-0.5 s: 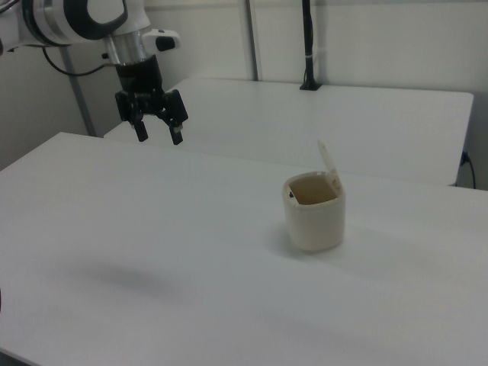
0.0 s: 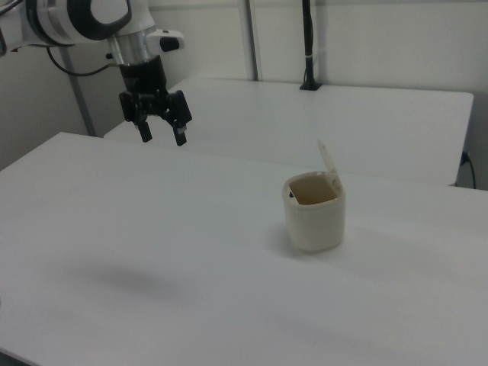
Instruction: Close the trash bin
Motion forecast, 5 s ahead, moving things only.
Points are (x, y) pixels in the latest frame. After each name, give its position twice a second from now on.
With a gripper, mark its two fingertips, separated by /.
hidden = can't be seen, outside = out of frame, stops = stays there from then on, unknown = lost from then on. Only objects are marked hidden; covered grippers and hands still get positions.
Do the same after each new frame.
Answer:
cream trash bin lid: (329, 166) (329, 166) (329, 166) (329, 166) (329, 166) (329, 166) (324, 172) (318, 178) (314, 188) stops
gripper: (182, 144)/(150, 141) (181, 145)/(151, 142) (172, 149)/(164, 148) (194, 142)/(194, 142) (281, 132)/(280, 132) (330, 131)/(329, 131) (339, 145)/(339, 144) (314, 170)/(313, 170) (300, 192)/(299, 192) (300, 193)/(299, 193) (291, 172)/(290, 171)

